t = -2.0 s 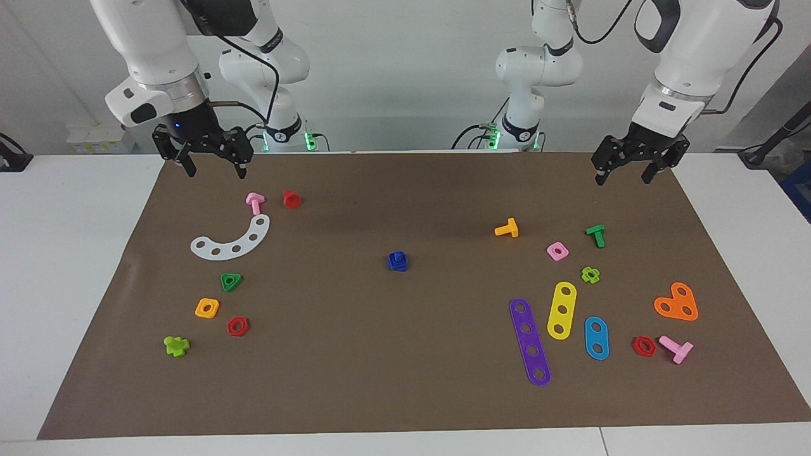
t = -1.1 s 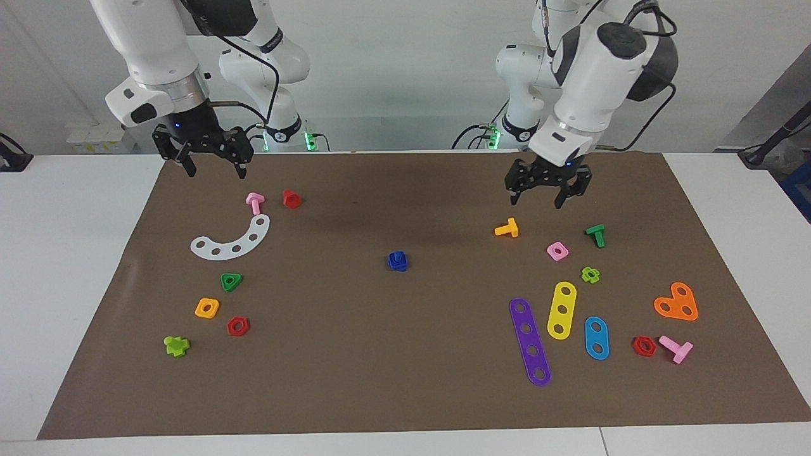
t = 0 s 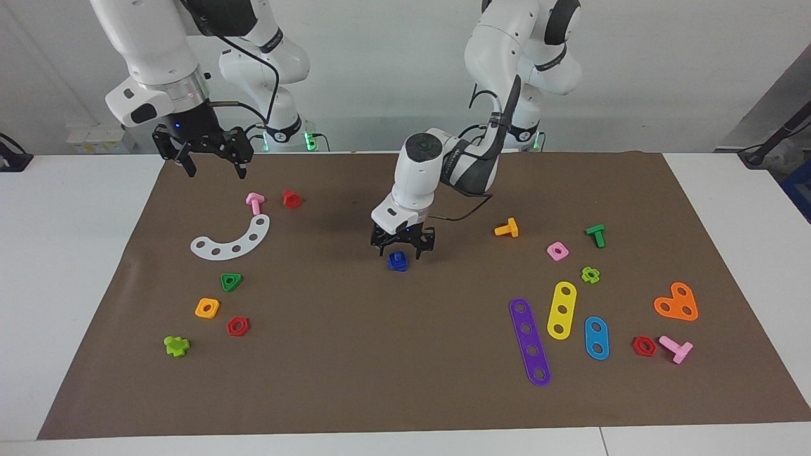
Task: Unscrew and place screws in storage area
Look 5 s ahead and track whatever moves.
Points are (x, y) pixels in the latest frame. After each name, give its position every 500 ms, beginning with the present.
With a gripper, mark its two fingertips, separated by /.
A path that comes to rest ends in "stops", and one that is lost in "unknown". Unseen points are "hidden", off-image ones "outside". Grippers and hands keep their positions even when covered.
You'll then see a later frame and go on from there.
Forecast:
blue square nut: (398, 260) (398, 260) (398, 260) (399, 256) (432, 260) (473, 269) (493, 273) (513, 277) (523, 279) stops
robot's left gripper: (382, 254)/(416, 257) (381, 255)/(412, 258) (384, 259)/(411, 262) (389, 260)/(405, 262) (403, 254)/(421, 254) (500, 273)/(518, 272) (517, 276)/(541, 278) (546, 263)/(582, 264) (614, 199)/(650, 194) (638, 169)/(679, 164) (636, 180)/(678, 176)
robot's right gripper: (194, 173)/(241, 175) (194, 173)/(241, 175) (194, 173)/(241, 175) (194, 173)/(241, 175) (194, 173)/(241, 175) (222, 183)/(268, 183) (277, 207)/(318, 207) (352, 237)/(387, 237) (378, 255)/(408, 254) (383, 263)/(406, 262) (390, 264)/(397, 264)

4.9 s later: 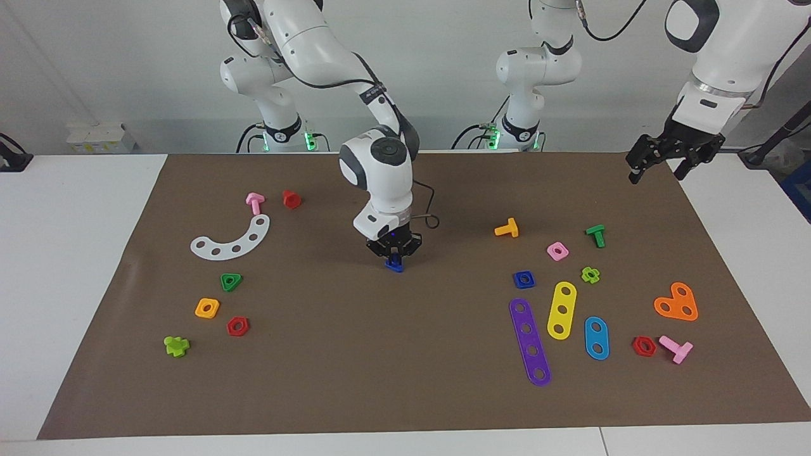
blue screw: (394, 263) (367, 273) (299, 280) (283, 275) stops
robot's right gripper: (390, 264)/(399, 263) (365, 273)/(372, 273) (292, 278)/(300, 279) (274, 274)/(282, 275) (266, 267)/(289, 269) (243, 235)/(281, 239) (214, 198)/(257, 203) (203, 176)/(249, 182) (200, 180)/(245, 185) (198, 180)/(244, 185) (200, 173)/(245, 178)

